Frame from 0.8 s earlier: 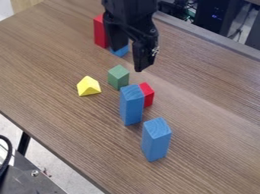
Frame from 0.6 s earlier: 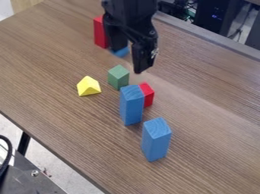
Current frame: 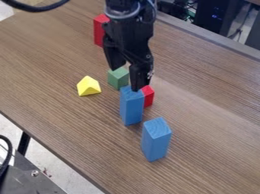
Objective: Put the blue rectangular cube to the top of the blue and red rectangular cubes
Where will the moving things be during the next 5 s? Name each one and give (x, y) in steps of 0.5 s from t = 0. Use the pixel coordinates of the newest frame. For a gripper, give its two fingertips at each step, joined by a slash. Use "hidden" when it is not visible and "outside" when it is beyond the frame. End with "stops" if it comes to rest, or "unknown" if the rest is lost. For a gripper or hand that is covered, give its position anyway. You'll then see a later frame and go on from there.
blue rectangular block: (132, 105) (132, 105) (132, 105) (138, 69) (144, 34) hidden hidden hidden hidden (114, 4) (113, 4)
black robot gripper: (117, 68)/(139, 89) (119, 74)/(139, 95) (118, 82)/(137, 104) (124, 48)/(141, 65) (130, 15)/(145, 26) outside outside outside outside outside outside

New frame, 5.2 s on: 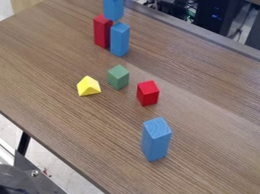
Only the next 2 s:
blue rectangular block: (113, 4) (111, 9) stops
black robot gripper: outside (104, 0)/(115, 2) (101, 0)/(116, 4) (94, 1)/(119, 8) outside

